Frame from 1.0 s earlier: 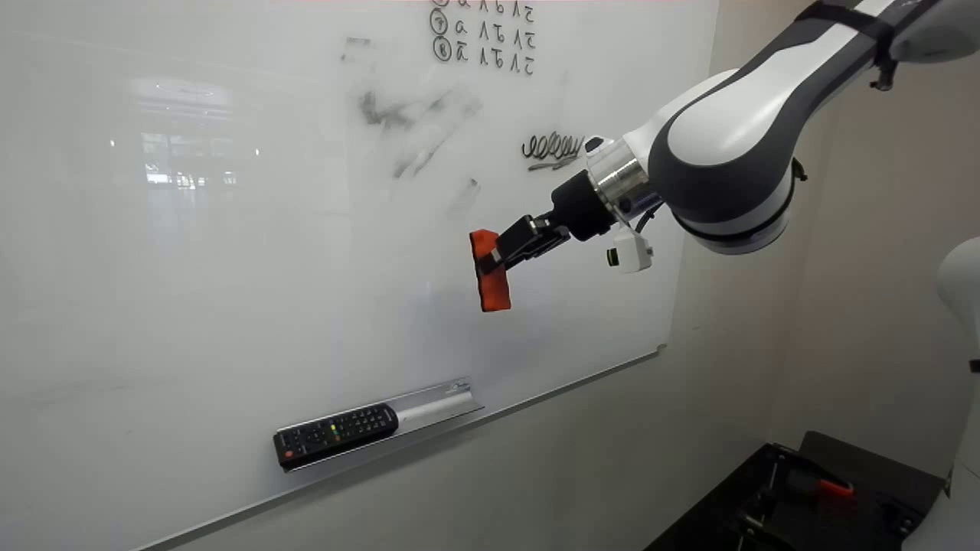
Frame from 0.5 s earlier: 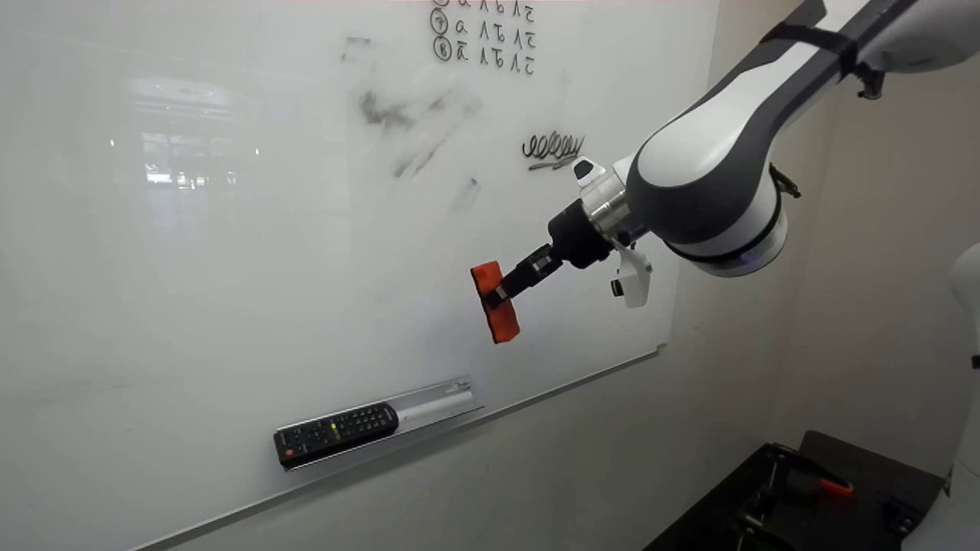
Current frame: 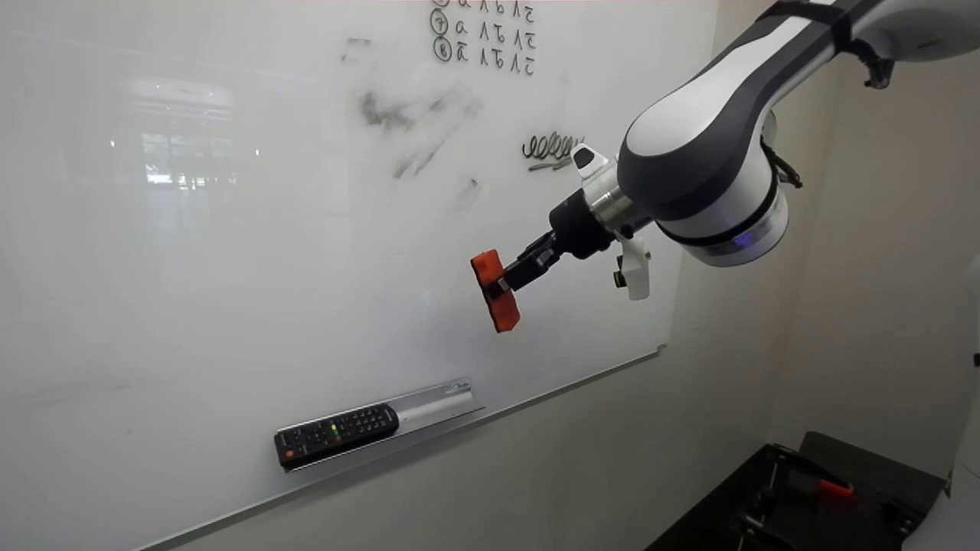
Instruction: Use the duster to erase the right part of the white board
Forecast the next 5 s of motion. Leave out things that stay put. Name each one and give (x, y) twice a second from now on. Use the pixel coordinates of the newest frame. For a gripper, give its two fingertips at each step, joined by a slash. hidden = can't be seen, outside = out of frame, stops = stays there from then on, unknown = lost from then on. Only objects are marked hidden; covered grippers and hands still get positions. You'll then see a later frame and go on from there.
orange duster: (495, 291) (508, 256) (502, 233) (489, 269) (493, 281) (492, 296) (492, 312) (474, 329) (458, 347) (453, 372) (447, 380)
gripper: (505, 278)/(494, 291) (519, 239)/(511, 255) (509, 207)/(499, 230) (501, 251)/(486, 277) (505, 263)/(489, 286) (501, 279)/(481, 296) (504, 299)/(482, 312) (485, 320)/(462, 333) (471, 335)/(447, 346) (466, 361)/(441, 373) (460, 367)/(435, 378)

